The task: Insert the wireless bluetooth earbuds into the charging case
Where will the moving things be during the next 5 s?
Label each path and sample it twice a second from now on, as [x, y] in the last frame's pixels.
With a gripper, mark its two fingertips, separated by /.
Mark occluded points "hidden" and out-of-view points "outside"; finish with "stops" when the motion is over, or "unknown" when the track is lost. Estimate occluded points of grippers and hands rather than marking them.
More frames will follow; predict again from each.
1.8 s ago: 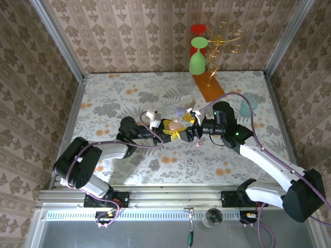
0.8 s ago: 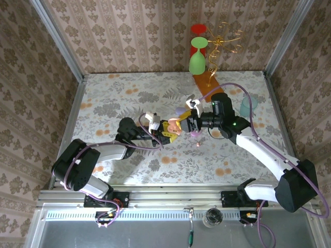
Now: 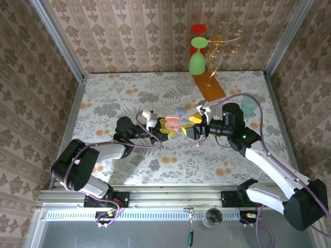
peach pink charging case: [172, 123] [169, 121] [165, 119] [162, 117] [161, 116] [160, 115] [160, 115] [159, 116] [160, 115] [165, 118] [168, 119]
pink earbud: [199, 144] [199, 144] [199, 144] [199, 144] hidden hidden [194, 147] [194, 146] [190, 130] [179, 121] [171, 120]
robot's left gripper: [174, 125]/[175, 131] [170, 121]/[171, 127] [164, 119]/[166, 125] [164, 119]/[166, 124] [162, 117]/[164, 123] [162, 117]/[164, 123] [162, 117]/[164, 123] [162, 118]/[163, 124] [161, 115]/[163, 121] [167, 118]/[169, 123] [169, 119]/[172, 125]
robot's right gripper: [183, 127]/[189, 118] [200, 129]/[210, 129] [194, 137]/[203, 137] [191, 140]/[200, 141] [191, 147]/[199, 148] [193, 144]/[200, 145] [193, 146]/[197, 147] [194, 145]/[197, 146] [193, 128]/[195, 129] [179, 119]/[182, 119] [170, 118]/[173, 118]

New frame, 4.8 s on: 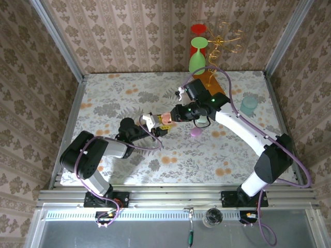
peach pink charging case: [168, 119] [168, 119] [168, 120] [169, 120] [161, 117] [156, 115] [156, 116] [157, 116] [158, 117] [159, 119] [160, 121]
pink earbud: [171, 120] hidden hidden hidden [161, 117] [158, 116] [158, 117] [159, 118] [160, 118] [161, 120] [162, 122]
robot's left gripper: [169, 119]/[171, 125] [169, 119]/[172, 125] [169, 119]/[172, 125] [170, 120]/[172, 126] [164, 117]/[166, 123] [155, 115]/[159, 120] [158, 116]/[161, 122] [158, 117]/[161, 123] [158, 117]/[162, 123] [159, 119]/[162, 125] [160, 122]/[163, 128]
robot's right gripper: [172, 118]/[174, 118] [168, 120]/[170, 119] [167, 121]/[170, 121] [165, 122]/[170, 121] [171, 121]/[178, 120] [182, 113]/[187, 116] [179, 119]/[183, 121] [176, 119]/[179, 121] [176, 119]/[178, 121] [181, 119]/[184, 120] [174, 120]/[177, 119]

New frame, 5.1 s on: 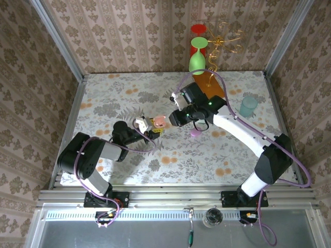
peach pink charging case: [160, 121] [161, 122] [162, 123] [162, 124] [162, 124] [162, 123] [162, 123] [163, 122] [164, 116] [165, 114] [166, 114]
robot's left gripper: [160, 122]/[163, 128] [163, 125]/[166, 131] [164, 125]/[166, 131] [164, 125]/[166, 131] [164, 124]/[166, 130] [164, 124]/[166, 129] [164, 124]/[166, 130] [164, 121]/[167, 127] [165, 115]/[168, 120] [166, 112]/[169, 118] [166, 111]/[170, 119]
robot's right gripper: [172, 120]/[175, 119] [167, 122]/[170, 120] [166, 121]/[169, 120] [166, 123]/[169, 121] [166, 124]/[169, 122] [164, 126]/[170, 122] [164, 115]/[176, 110] [165, 117]/[178, 115] [167, 114]/[175, 118] [166, 112]/[168, 116] [168, 112]/[169, 114]

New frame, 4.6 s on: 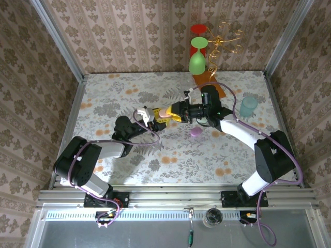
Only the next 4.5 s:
peach pink charging case: [165, 113] [166, 114] [175, 117] [177, 125] [179, 126] stops
robot's left gripper: [167, 112]/[170, 118] [165, 110]/[171, 120] [161, 115]/[170, 131] [159, 125]/[167, 141] [157, 127]/[165, 143] [132, 116]/[147, 127] [104, 121]/[123, 124] [97, 124]/[115, 123] [100, 118]/[117, 118] [101, 117]/[119, 117]
robot's right gripper: [167, 112]/[169, 115] [169, 112]/[170, 114] [177, 116]/[179, 118] [179, 122]/[181, 124] [178, 124]/[183, 126] [187, 111]/[201, 112] [211, 115]/[229, 112] [222, 116]/[239, 116] [221, 113]/[238, 113] [221, 113]/[238, 113]

